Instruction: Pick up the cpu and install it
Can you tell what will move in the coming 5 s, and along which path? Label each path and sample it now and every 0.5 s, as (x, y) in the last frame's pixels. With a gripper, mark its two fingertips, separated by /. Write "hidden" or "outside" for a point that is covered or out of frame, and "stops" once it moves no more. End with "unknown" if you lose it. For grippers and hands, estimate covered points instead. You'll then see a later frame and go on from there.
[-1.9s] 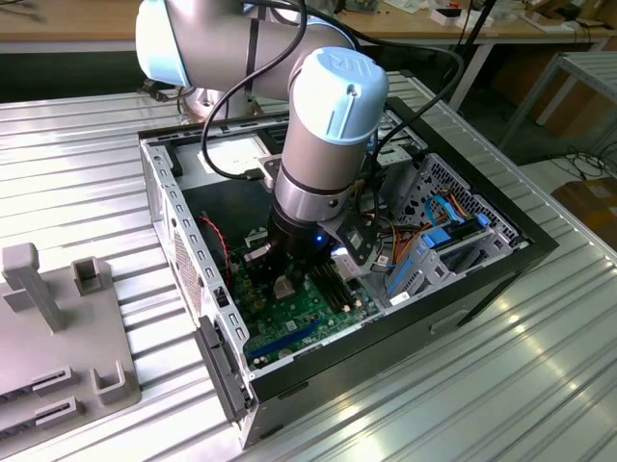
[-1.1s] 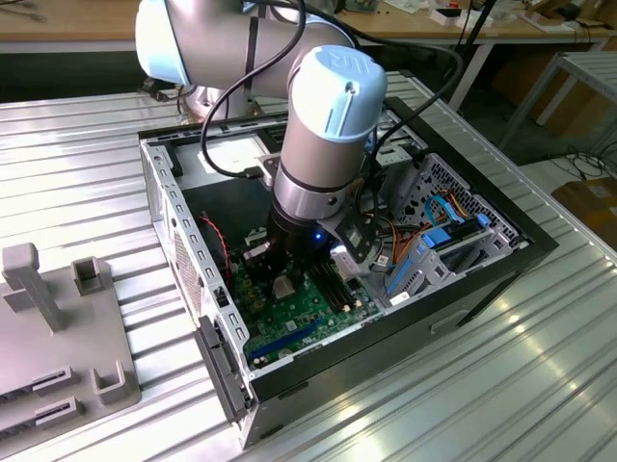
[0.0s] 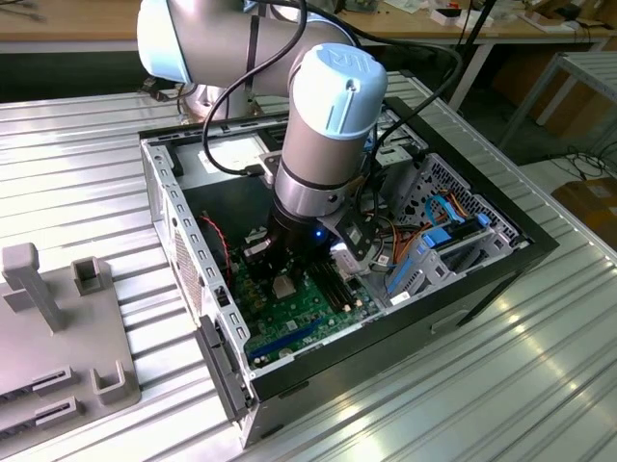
gripper: (295, 278)/(268, 287) (295, 277)/(268, 287) (296, 275)/(269, 284) (297, 272)/(269, 281) (297, 272)/(269, 281) (292, 274)/(274, 281) (285, 277)/(281, 278) stops

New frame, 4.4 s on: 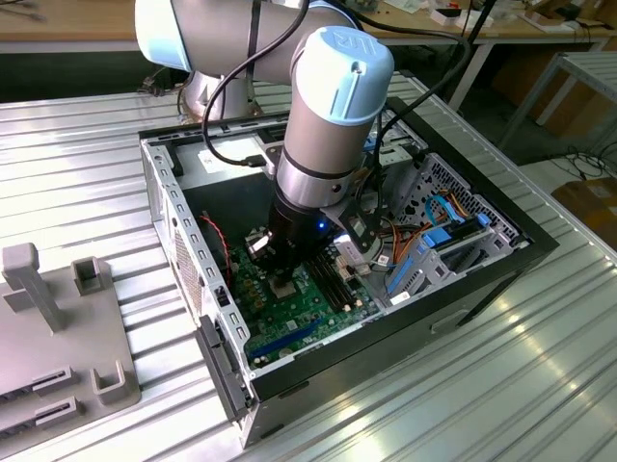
gripper: (283, 278)/(282, 278) (283, 277)/(283, 278) (290, 275)/(290, 275) (293, 274)/(292, 274) (294, 270)/(294, 271) (294, 270)/(294, 270) (295, 270)/(294, 270) (295, 270)/(295, 271) (296, 270)/(296, 270) (303, 266)/(303, 266) (306, 263)/(306, 263)

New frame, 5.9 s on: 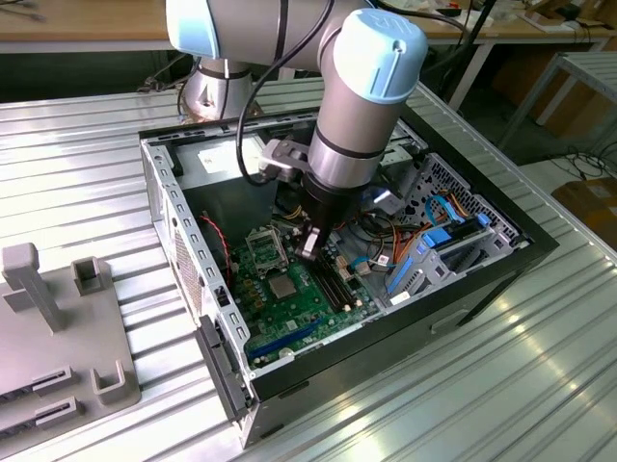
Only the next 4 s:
gripper: (307, 263)/(307, 263) (308, 260)/(308, 261) (304, 249)/(304, 250) (304, 248)/(304, 248) (304, 248)/(304, 248) (304, 248)/(304, 248) (299, 239)/(299, 239) (295, 234)/(295, 234) (291, 230)/(291, 230)

